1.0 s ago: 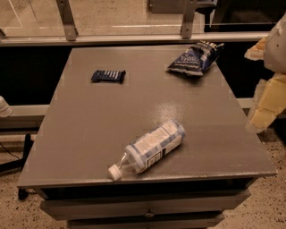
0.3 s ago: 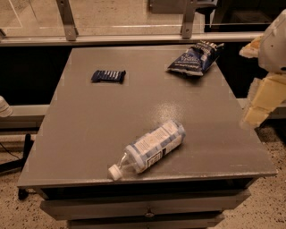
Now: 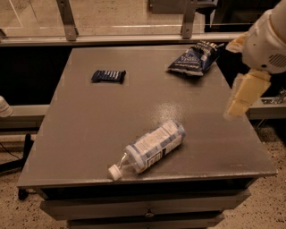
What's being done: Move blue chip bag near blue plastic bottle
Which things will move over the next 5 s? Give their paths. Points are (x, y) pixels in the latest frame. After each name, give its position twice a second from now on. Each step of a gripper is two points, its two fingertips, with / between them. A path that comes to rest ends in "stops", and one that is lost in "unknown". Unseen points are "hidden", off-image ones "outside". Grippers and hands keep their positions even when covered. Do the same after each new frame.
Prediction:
blue chip bag: (196, 59) (196, 59) (196, 59) (196, 59) (196, 59) (196, 58) (193, 58) (190, 58) (190, 59) (200, 60) (204, 63)
robot gripper with yellow fingers: (228, 117)/(227, 47) (210, 101)/(213, 36) (203, 89)/(208, 30) (201, 89)/(211, 32) (194, 89)/(218, 39) (187, 81)/(214, 45) (185, 75)/(208, 51) (186, 70)/(200, 58) (189, 69)/(195, 64) (199, 67)/(203, 63) (204, 70)/(208, 65)

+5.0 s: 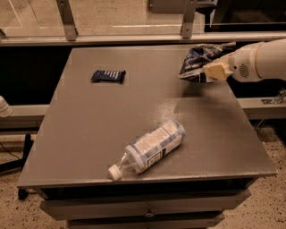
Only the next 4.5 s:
blue chip bag: (204, 63) (193, 75) (179, 89) (173, 93) (166, 98) (164, 102) (161, 106) stops
robot gripper with yellow fingers: (204, 70)/(208, 65) (194, 81)/(199, 77) (181, 94)/(186, 89) (175, 100)/(180, 94) (168, 105)/(173, 99) (164, 109)/(175, 98) (157, 121)/(184, 90) (162, 120)/(196, 84) (177, 113)/(213, 77) (197, 109)/(233, 73)

